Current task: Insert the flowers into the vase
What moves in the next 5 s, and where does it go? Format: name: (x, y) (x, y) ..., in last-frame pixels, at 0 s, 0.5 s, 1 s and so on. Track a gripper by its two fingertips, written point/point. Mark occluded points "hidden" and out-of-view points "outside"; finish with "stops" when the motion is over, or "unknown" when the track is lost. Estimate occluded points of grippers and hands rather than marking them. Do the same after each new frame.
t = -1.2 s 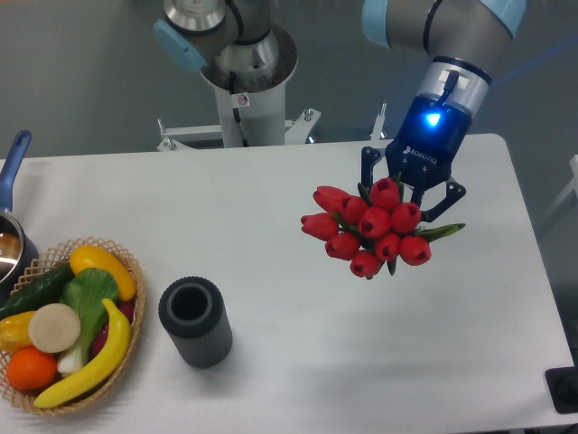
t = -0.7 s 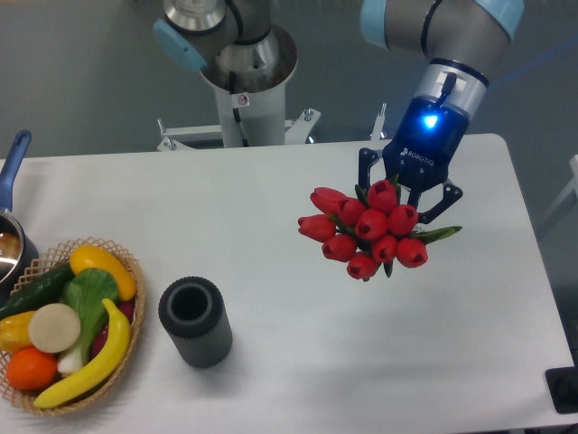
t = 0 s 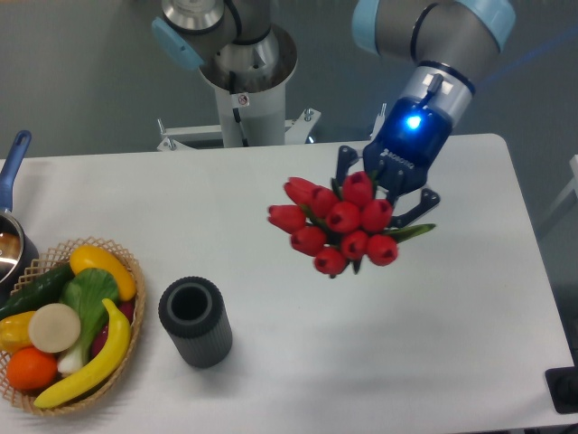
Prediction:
red tulip bouquet: (344, 225) (260, 216) (188, 206) (167, 196) (158, 201) (156, 214) (166, 237) (172, 254) (178, 269) (183, 277) (183, 285)
gripper: (369, 247)/(342, 232) (273, 261)/(250, 240) (201, 247)/(183, 221) (180, 242)/(164, 214) (167, 244)/(153, 216) (163, 254)/(149, 226) (171, 272)/(157, 244) (178, 287)/(164, 259) (182, 292)/(168, 265) (186, 300)/(172, 274) (190, 307)/(176, 282)

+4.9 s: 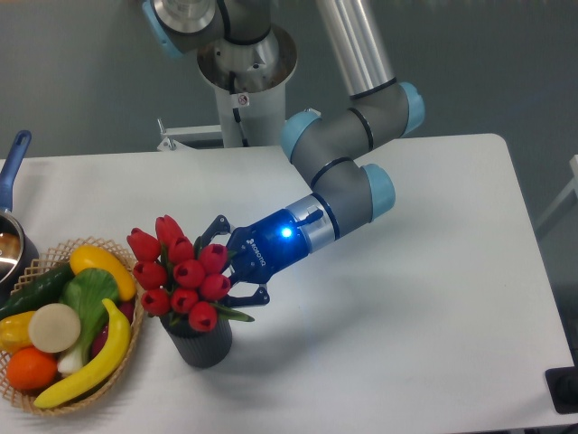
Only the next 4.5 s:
red tulip bouquet: (183, 285) (184, 289) (186, 291) (184, 291) (176, 290) (168, 289) stops
gripper: (189, 307)/(176, 281) (190, 309)/(176, 284) (191, 309)/(175, 280) (198, 314)/(174, 271) (207, 318)/(178, 265) (209, 315)/(178, 263) (230, 308)/(197, 261) (309, 274)/(266, 238) (411, 222)/(360, 201) (434, 166)/(386, 136)

